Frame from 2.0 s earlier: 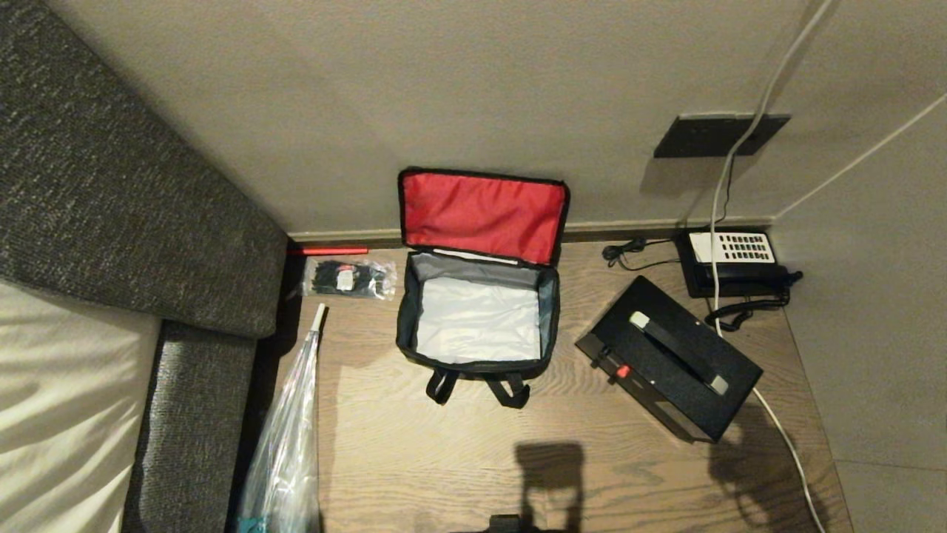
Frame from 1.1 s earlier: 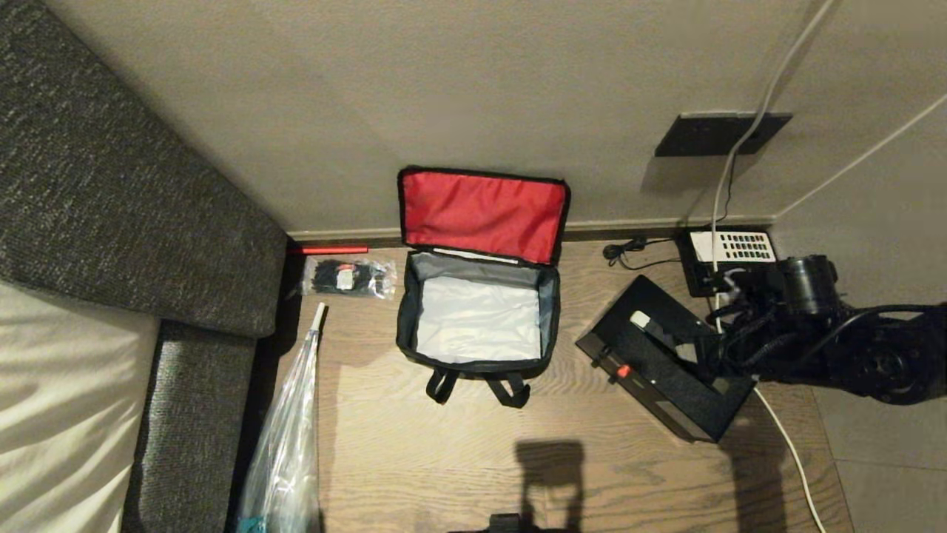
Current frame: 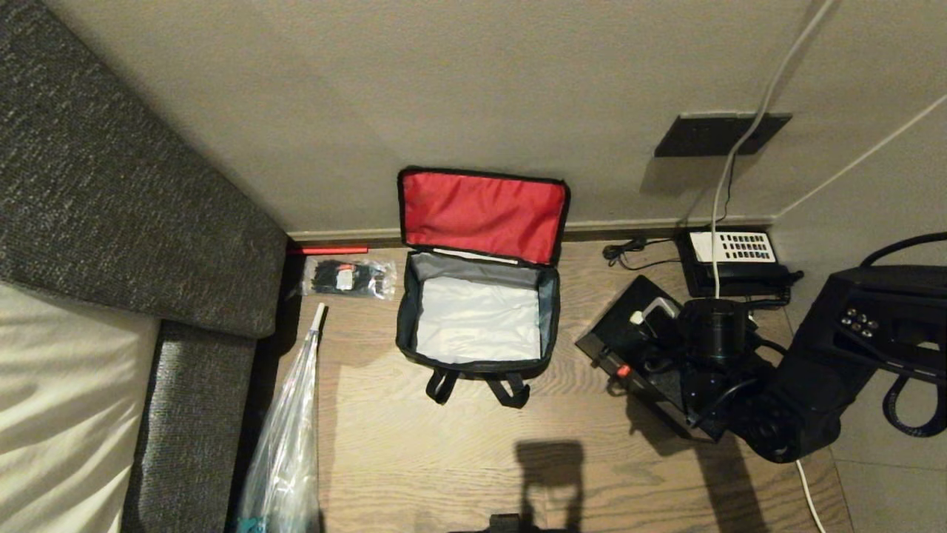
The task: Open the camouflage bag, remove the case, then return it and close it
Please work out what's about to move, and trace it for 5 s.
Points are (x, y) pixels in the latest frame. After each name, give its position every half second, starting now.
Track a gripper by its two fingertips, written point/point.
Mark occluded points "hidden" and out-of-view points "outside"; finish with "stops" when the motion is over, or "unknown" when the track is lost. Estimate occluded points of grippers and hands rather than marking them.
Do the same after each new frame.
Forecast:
robot's right gripper: (691, 347)/(738, 309) (682, 349)/(721, 307) (676, 350)/(717, 311) (673, 358)/(711, 319) (670, 356)/(708, 319) (679, 349)/(719, 313) (688, 334)/(731, 300) (689, 337)/(733, 303) (690, 337)/(733, 304) (695, 331)/(738, 299) (703, 329)/(733, 306)

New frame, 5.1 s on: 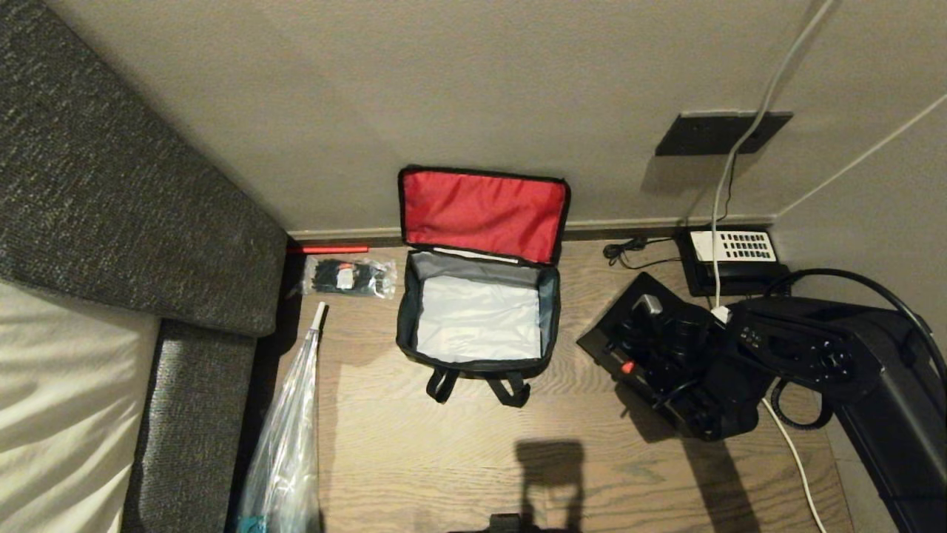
black case with handle: (673, 357) (686, 362) (681, 341) (665, 314) (585, 278) (509, 271) (473, 296) (477, 288) (473, 286) (476, 289) (481, 285)
robot's right gripper: (705, 329)/(731, 308) (721, 331)/(726, 326) (725, 300)/(731, 295) (692, 261)/(698, 253) (620, 195)/(630, 186) (484, 202)/(494, 192) (443, 250)/(451, 239) (452, 240)/(458, 230) (447, 241)/(453, 231) (452, 245)/(457, 235) (457, 236)/(463, 226)

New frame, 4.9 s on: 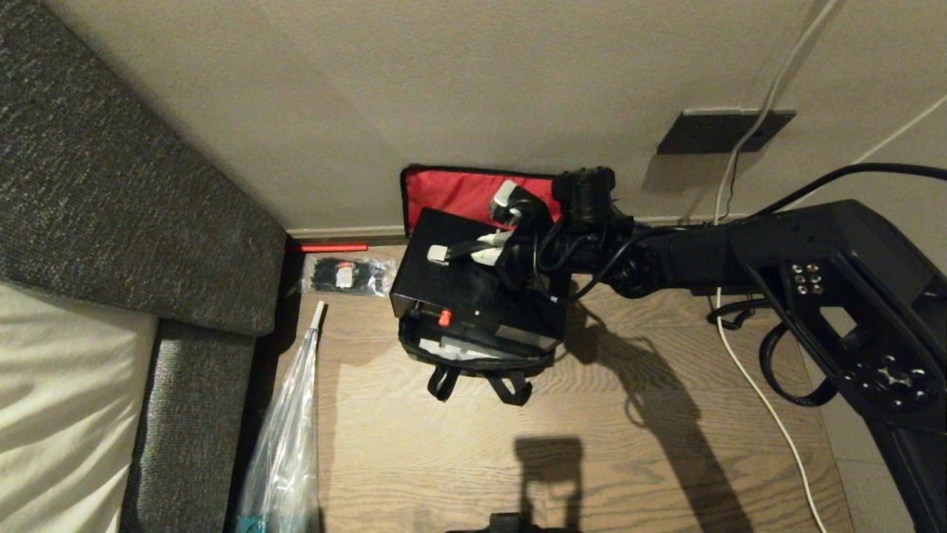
black case with handle: (481, 284) (485, 287) (490, 291) (494, 301) (496, 311) (495, 319) (492, 326) stops
camouflage bag with red lining: (484, 277) (488, 277) (492, 278) (496, 281) (501, 283) (502, 286) (501, 289) stops
robot's right gripper: (457, 237)/(462, 228) (461, 239)/(467, 230) (468, 246)/(473, 236) (470, 260)/(475, 250) (472, 272)/(476, 263) (472, 291)/(476, 282) (463, 291)/(467, 281) (465, 315)/(475, 287) (482, 313)/(506, 276) (567, 319)/(586, 311) (693, 364)/(694, 364)

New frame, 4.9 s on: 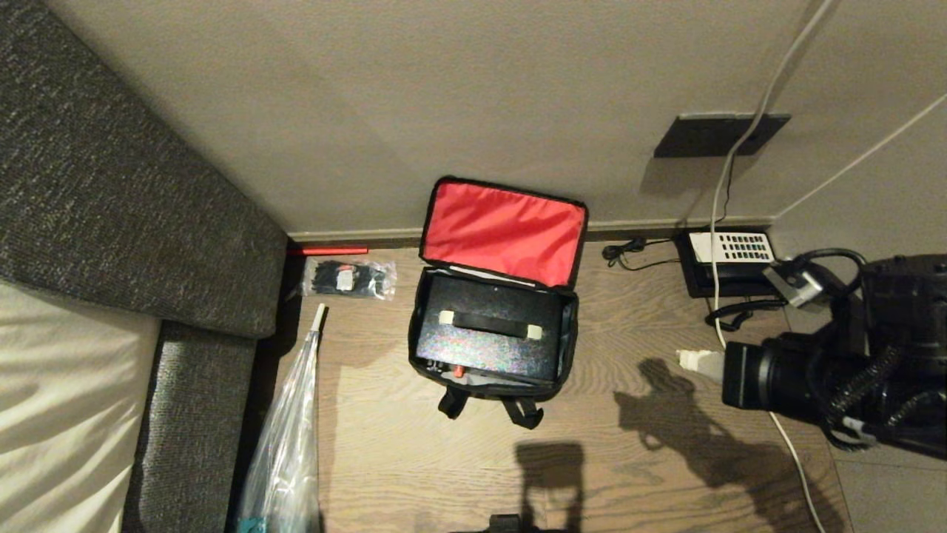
camouflage bag with red lining: (497, 292) (497, 292) (497, 292) (497, 292) (497, 292) (497, 292) (497, 292) (497, 292) (497, 292) (497, 287) (499, 268)
robot's right gripper: (677, 351)/(678, 351) (704, 371)/(706, 371) (659, 316)/(661, 316) (618, 295)/(619, 296) (607, 247)/(608, 247) (590, 243)/(591, 243) (600, 262)/(601, 262) (613, 272)/(614, 273) (600, 257)/(601, 257) stops

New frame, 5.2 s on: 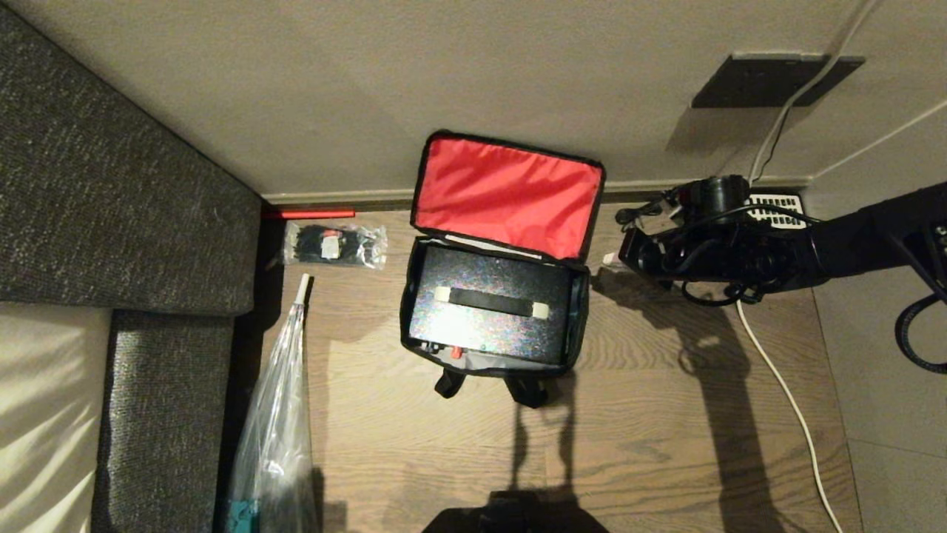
robot's right gripper: (603, 254)/(604, 254) (606, 244)/(607, 245) (609, 232)/(611, 233) (600, 189)/(619, 213) (608, 147)/(618, 191) (601, 143)/(609, 188) (589, 146)/(596, 188) (587, 151)/(591, 179) (587, 167)/(587, 169) (579, 201)/(580, 202) (575, 222)/(576, 223)

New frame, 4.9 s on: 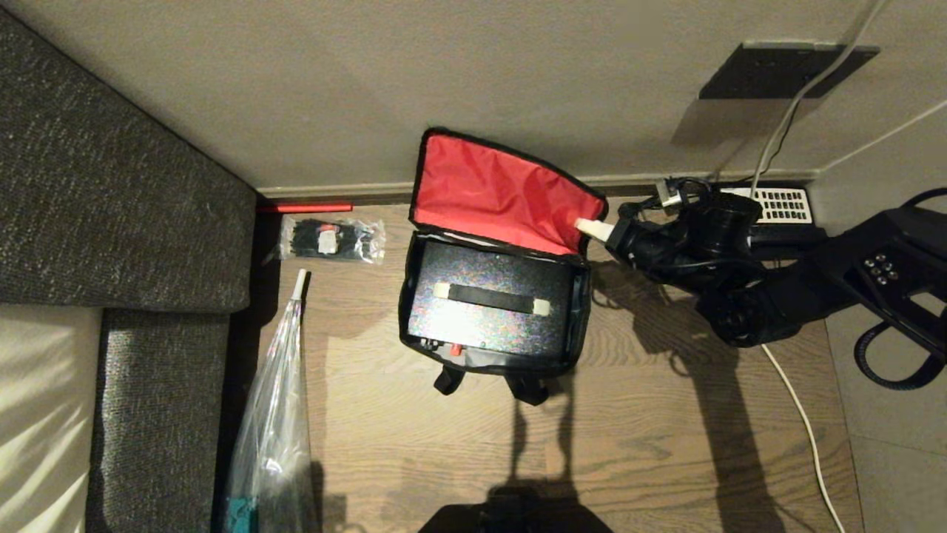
camouflage bag with red lining: (499, 261) (498, 268) (495, 293) (492, 299) stops
robot's right gripper: (576, 219)/(577, 219) (573, 231)/(574, 232) (572, 262)/(573, 262) (574, 287)/(575, 286) (574, 301)/(578, 298) (569, 360)/(584, 341) (600, 411)/(606, 380) (620, 394)/(623, 382) (654, 430)/(655, 430) (770, 489)/(770, 488) outside

